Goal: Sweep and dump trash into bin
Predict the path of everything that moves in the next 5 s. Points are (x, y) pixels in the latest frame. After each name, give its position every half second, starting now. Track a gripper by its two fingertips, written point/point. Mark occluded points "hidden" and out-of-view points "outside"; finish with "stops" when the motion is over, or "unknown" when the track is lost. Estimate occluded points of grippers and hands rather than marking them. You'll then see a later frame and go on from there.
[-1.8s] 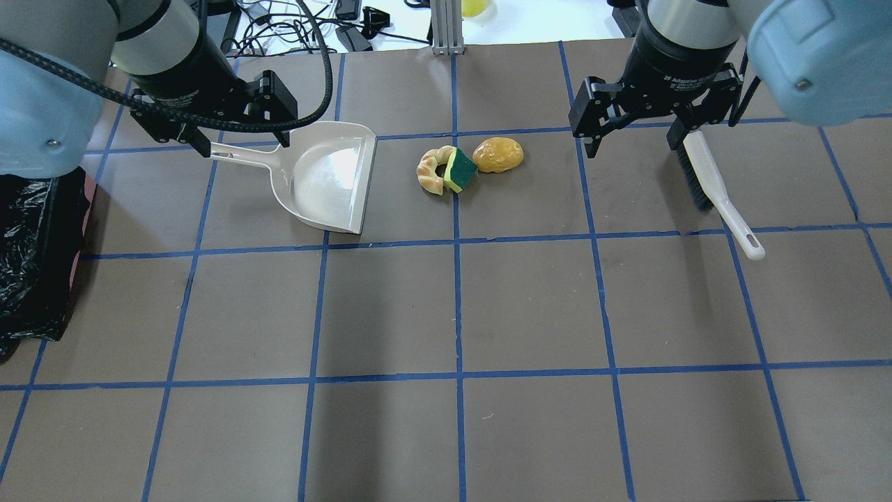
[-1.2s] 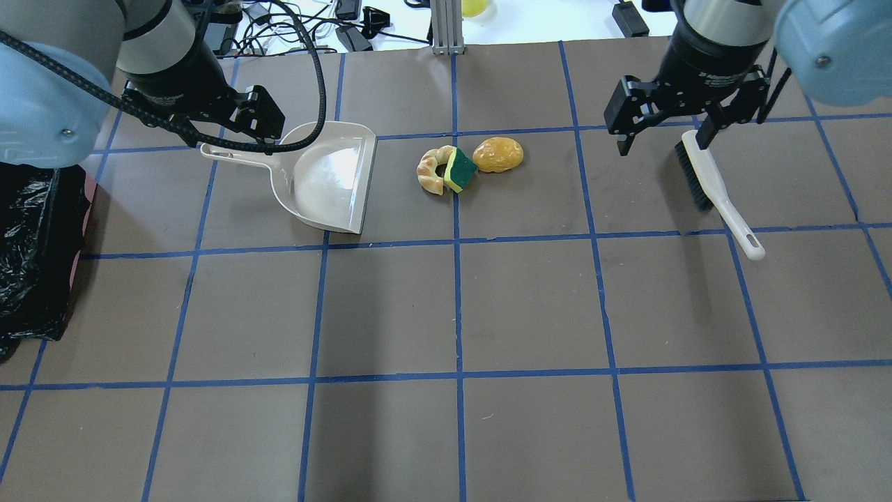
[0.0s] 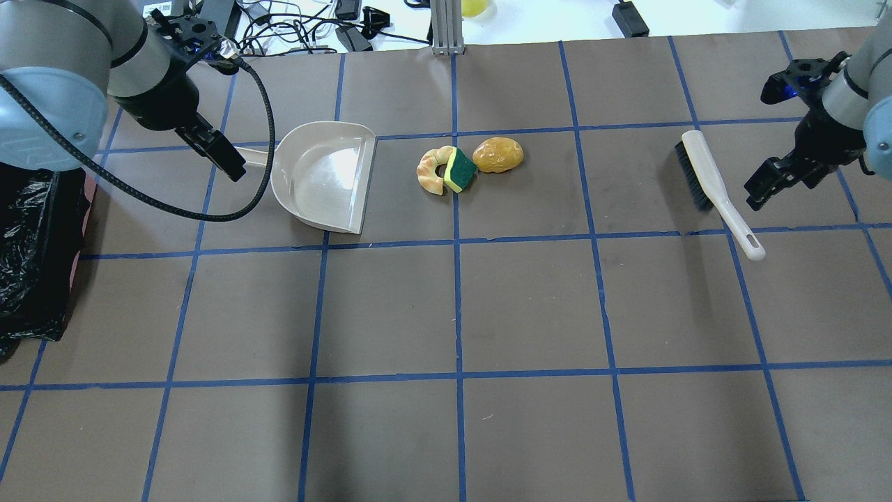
white hand brush with black bristles: (714, 187) (714, 187) (714, 187) (714, 187) (714, 186) (714, 182) (690, 168) (630, 151) (581, 153) (541, 157) (512, 165)
golden toy potato: (498, 155) (498, 155) (498, 155) (498, 155) (498, 155) (498, 155) (498, 155) (498, 155) (498, 155) (491, 154) (478, 151)
robot's left gripper: (199, 144)/(241, 176) (207, 151)/(235, 192) (212, 133)/(220, 180) (205, 116)/(200, 159) (216, 121)/(210, 159) (226, 127)/(220, 161) (232, 132)/(227, 163) (233, 135)/(228, 162) (236, 139)/(231, 164) (236, 141)/(231, 166) (236, 148)/(233, 164)
robot's right gripper: (754, 203)/(805, 183) (743, 218)/(792, 202) (730, 228)/(780, 219) (723, 242)/(771, 235) (731, 245)/(757, 242) (738, 240)/(752, 238) (712, 229)/(727, 228) (640, 205)/(656, 203) (586, 196)/(600, 195) (540, 209)/(555, 209) (505, 222)/(520, 223)

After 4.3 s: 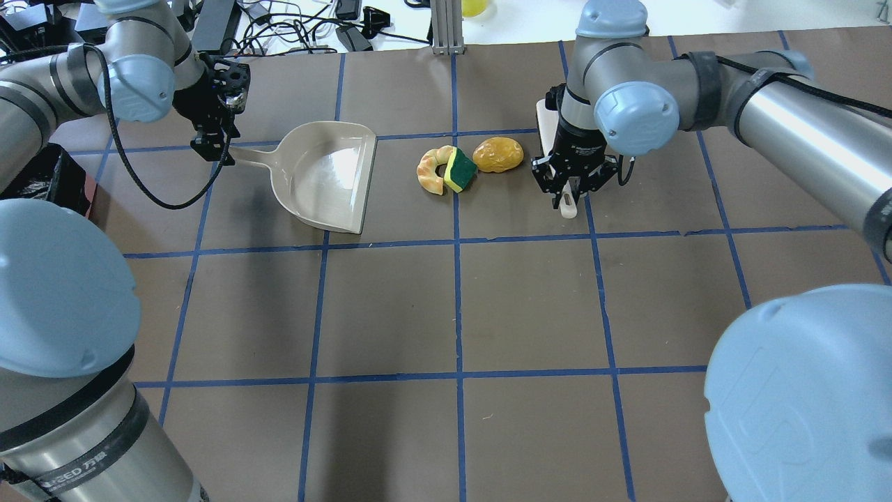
white hand brush with black bristles: (555, 153) (526, 162) (497, 170) (444, 172) (412, 175) (371, 182) (342, 191) (305, 199) (324, 176) (384, 142) (419, 128)
toy croissant: (433, 169) (430, 169) (426, 169) (404, 173) (399, 174) hidden hidden hidden hidden (323, 169) (323, 169)
yellow and green sponge: (459, 170) (455, 171) (452, 171) (426, 170) (417, 170) hidden hidden hidden hidden (341, 199) (341, 199)
golden toy potato: (498, 155) (484, 152) (471, 150) hidden hidden hidden (387, 125) (387, 125) hidden hidden (387, 125)
robot's right gripper: (558, 205)/(573, 204) (520, 216)/(534, 216) (484, 228)/(499, 229) (439, 226)/(453, 228) (405, 229)/(419, 231) (368, 240)/(382, 242) (325, 252)/(340, 255) (301, 253)/(316, 257) (315, 227)/(330, 231) (387, 192)/(402, 194) (425, 183)/(440, 184)

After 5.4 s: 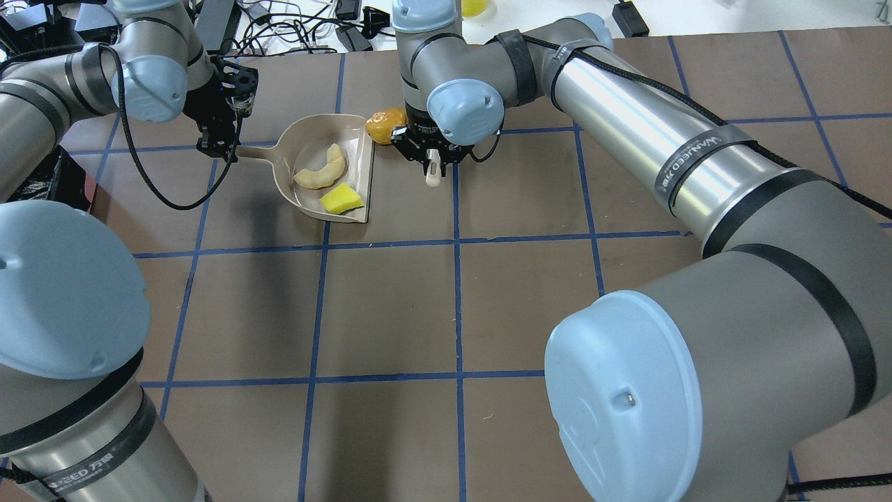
beige dustpan: (318, 166) (318, 165) (316, 162) (316, 162) (316, 162) (316, 162) (316, 161) (314, 160) (308, 156) (306, 154) (297, 153)
white hand brush with black bristles: (429, 121) (428, 118) (419, 122) (394, 135) (362, 154) (338, 166) (377, 142) (425, 123) (534, 133) (608, 135) (667, 144)
toy croissant: (323, 169) (323, 168) (322, 165) (322, 165) (320, 165) (315, 169) (315, 169) (314, 168) (307, 164) (304, 163) (296, 162)
yellow and green sponge: (341, 199) (341, 199) (340, 197) (340, 197) (340, 197) (340, 197) (340, 196) (339, 195) (334, 188) (332, 186) (323, 185)
golden toy potato: (387, 125) (387, 125) (385, 126) (371, 131) hidden hidden hidden (343, 133) (334, 129) (331, 128) (322, 127)
robot's left gripper: (236, 150)/(233, 163) (237, 148)/(235, 162) (235, 142)/(233, 155) (236, 142)/(233, 156) (236, 143)/(233, 156) (237, 143)/(234, 157) (236, 144)/(233, 157) (234, 141)/(232, 155) (225, 139)/(223, 153) (221, 138)/(220, 151) (213, 136)/(212, 150)
robot's right gripper: (430, 171)/(444, 172) (431, 165)/(444, 166) (421, 172)/(435, 172) (399, 186)/(413, 186) (371, 205)/(385, 205) (343, 220)/(357, 221) (349, 212)/(363, 214) (425, 175)/(440, 177) (527, 187)/(544, 188) (641, 194)/(658, 194) (731, 206)/(748, 206)

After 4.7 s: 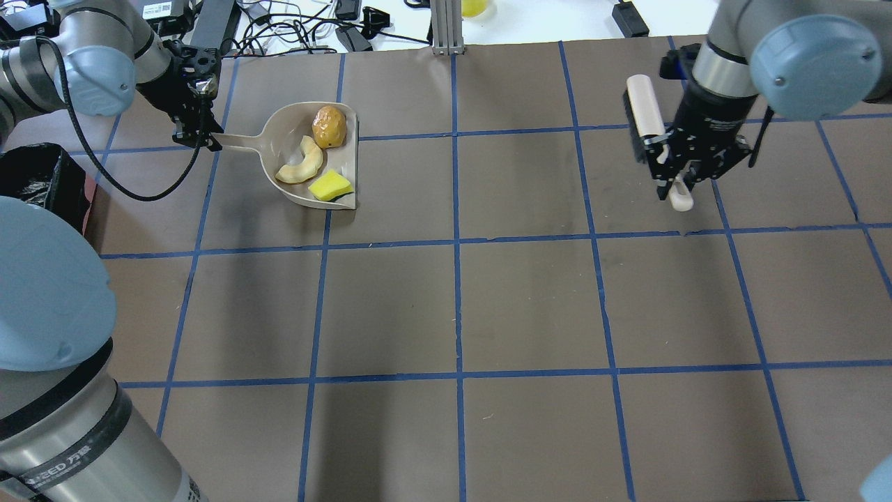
beige dustpan: (304, 153) (293, 153) (283, 152) (271, 152) (258, 156) (254, 159) (255, 160) stops
white hand brush with black bristles: (655, 137) (674, 148) (694, 159) (708, 167) (710, 179) (714, 190) stops
toy croissant: (302, 162) (292, 162) (281, 162) (270, 162) (257, 165) (253, 168) (255, 170) stops
yellow and green sponge: (329, 185) (320, 185) (311, 184) (300, 184) (288, 188) (283, 191) (284, 192) (288, 189) stops
golden toy potato: (329, 127) (318, 126) (308, 126) (296, 126) (284, 130) stops
robot's left gripper: (219, 137)/(217, 151) (209, 136)/(208, 150) (197, 136)/(196, 149) (184, 136)/(183, 150) (170, 136)/(169, 150) (164, 143)/(163, 157) (168, 149)/(167, 163) (174, 151)/(173, 164) (177, 147)/(175, 170) (178, 144)/(176, 176) (182, 148)/(179, 177)
robot's right gripper: (687, 199)/(704, 199) (732, 208)/(747, 208) (725, 213)/(741, 213) (722, 224)/(737, 224) (718, 222)/(743, 221) (714, 205)/(764, 205) (744, 158)/(807, 156) (768, 140)/(841, 139) (745, 134)/(818, 134) (726, 124)/(799, 124) (716, 132)/(789, 130)

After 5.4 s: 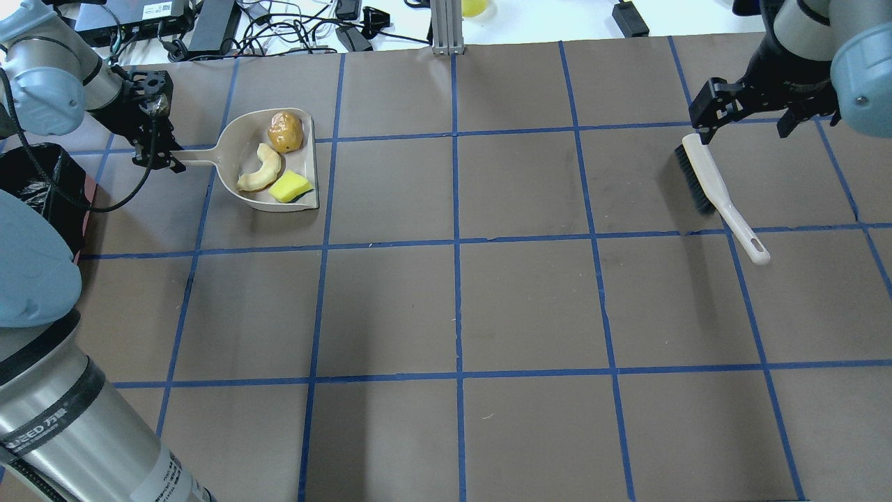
beige dustpan: (262, 159) (261, 156) (241, 147) (157, 144) (66, 163) (3, 206) hidden hidden hidden hidden (0, 216)
toy croissant: (261, 169) (259, 166) (241, 157) (157, 156) (75, 167) hidden hidden hidden hidden (3, 266) (6, 269)
yellow and green sponge: (290, 187) (290, 184) (272, 175) (187, 169) (105, 183) hidden hidden hidden hidden (21, 255) (22, 254)
golden toy potato: (286, 132) (284, 130) (266, 118) (191, 113) (101, 130) (3, 181) hidden hidden hidden hidden hidden
robot's left gripper: (184, 157)/(183, 174) (183, 157)/(182, 170) (164, 147)/(163, 160) (75, 141)/(71, 156) outside outside outside outside outside outside outside
robot's right gripper: (707, 138)/(779, 132) (642, 151)/(712, 138) (629, 156)/(701, 142) (619, 171)/(693, 158) (622, 174)/(696, 162) (623, 188)/(698, 176) stops

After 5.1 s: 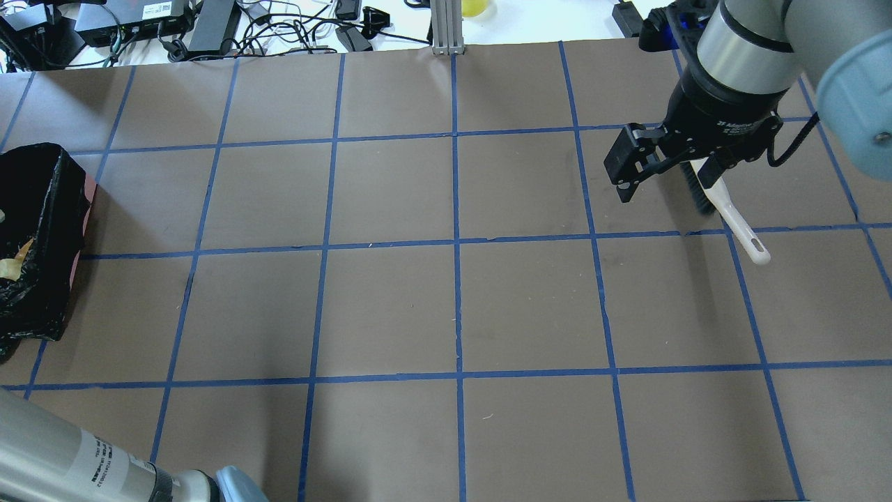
beige dustpan: (0, 216) (0, 201) (48, 167) (116, 144) (178, 137) (278, 140) (298, 141) (304, 151) (309, 162) (312, 170) (311, 174)
robot's left gripper: outside outside outside (17, 105)/(6, 121) (129, 108)/(120, 123) (198, 119)/(193, 132) (223, 127)/(219, 139) (229, 138)/(226, 150) (232, 146)/(228, 159) (235, 155)/(232, 167) (236, 144)/(230, 167)
robot's right gripper: (626, 192)/(701, 181) (645, 184)/(720, 176) stops

